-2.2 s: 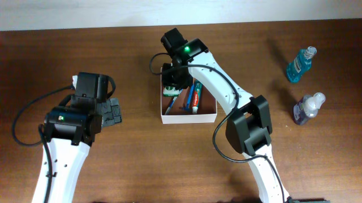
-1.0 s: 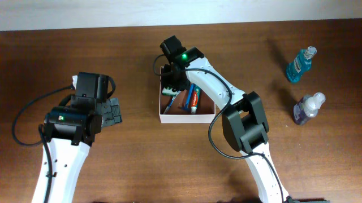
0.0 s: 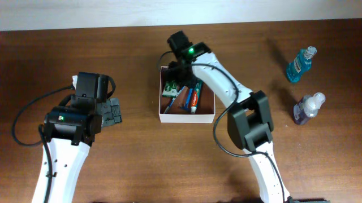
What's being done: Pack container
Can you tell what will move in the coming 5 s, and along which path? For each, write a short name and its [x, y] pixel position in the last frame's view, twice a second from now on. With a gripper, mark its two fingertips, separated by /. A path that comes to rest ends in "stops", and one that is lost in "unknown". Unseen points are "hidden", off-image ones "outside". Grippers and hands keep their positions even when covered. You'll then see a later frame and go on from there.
teal mouthwash bottle: [300, 65] [300, 65] [300, 65] [300, 65] [300, 65] [300, 65] [299, 65] [298, 66] [300, 63] [284, 57] [238, 55]
robot's right gripper: [172, 79]/[187, 83] [214, 40]/[239, 42] [292, 48]/[324, 52] [302, 47]/[332, 50] [290, 51]/[316, 53] [296, 51]/[308, 52] [300, 52]/[304, 53] [299, 52]/[304, 53] [302, 51]/[307, 51] [294, 37]/[299, 37] [240, 35]/[244, 36]

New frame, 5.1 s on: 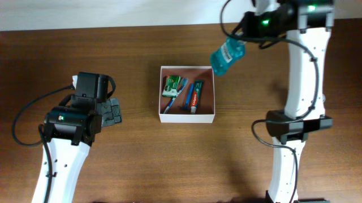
teal mouthwash bottle: [229, 54] [209, 70] [210, 79] [208, 80] [208, 79] [208, 78] [208, 79] [209, 82] stops
robot's right gripper: [232, 38]/[236, 38] [208, 54]/[213, 54] [208, 65]/[213, 65] [204, 61]/[209, 61] [206, 65]/[211, 65] [206, 60]/[210, 61] [206, 62]/[211, 62] [202, 71]/[221, 71] [213, 39]/[244, 40] [287, 34]/[319, 41] [310, 93]/[341, 110]

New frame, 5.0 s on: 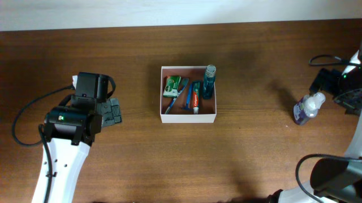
purple soap pump bottle: [308, 109] [308, 109] [308, 109] [308, 109] [307, 111] [309, 108] [297, 94] [259, 88] [231, 88] [217, 94] [213, 96]
robot's right gripper: [310, 93]/[341, 110] [308, 92]/[336, 108] [310, 95]/[328, 103] [310, 97]/[322, 102] [313, 97]/[317, 98] [315, 89]/[318, 91] [313, 68]/[316, 70] [257, 66]/[260, 66] [230, 60]/[234, 61] [216, 71]/[219, 72] [214, 72]/[217, 72]

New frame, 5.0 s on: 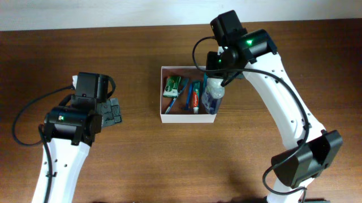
purple soap pump bottle: [213, 96] [205, 99] [204, 98] [206, 97] [207, 99] [207, 101] [207, 104] [205, 110] stops
robot's right gripper: [214, 72]/[217, 72] [203, 77]/[206, 77] [200, 75]/[203, 74] [200, 76]/[203, 76] [199, 79]/[203, 78] [199, 85]/[203, 83] [202, 92]/[207, 90] [201, 94]/[210, 91] [201, 95]/[211, 92] [208, 89]/[219, 86] [216, 90]/[234, 96]

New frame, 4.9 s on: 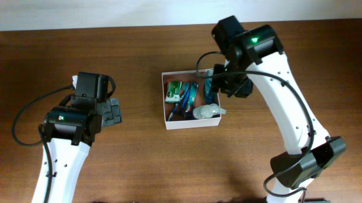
purple soap pump bottle: [204, 112] [204, 112] [204, 112] [204, 112] [204, 112] [204, 112] [204, 112] [204, 112] [204, 111] [204, 108] [205, 103]
robot's right gripper: [216, 91]/[232, 95] [215, 85]/[234, 105] [215, 100]/[224, 123] [212, 91]/[216, 116] [215, 94]/[216, 119] [212, 99]/[213, 116] [214, 106]/[215, 119] [213, 106]/[214, 117] [215, 107]/[215, 114] [219, 101]/[220, 106] [221, 97]/[222, 102]

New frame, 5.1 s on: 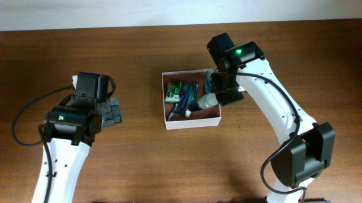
robot's right gripper: [220, 95]/[222, 100] [218, 95]/[222, 99] [217, 88]/[223, 91] [219, 91]/[226, 92] [218, 90]/[228, 91] [210, 79]/[237, 82] [260, 51]/[293, 62] [286, 48]/[321, 65] [286, 48]/[321, 64] [302, 58]/[346, 66] [302, 65]/[343, 71]

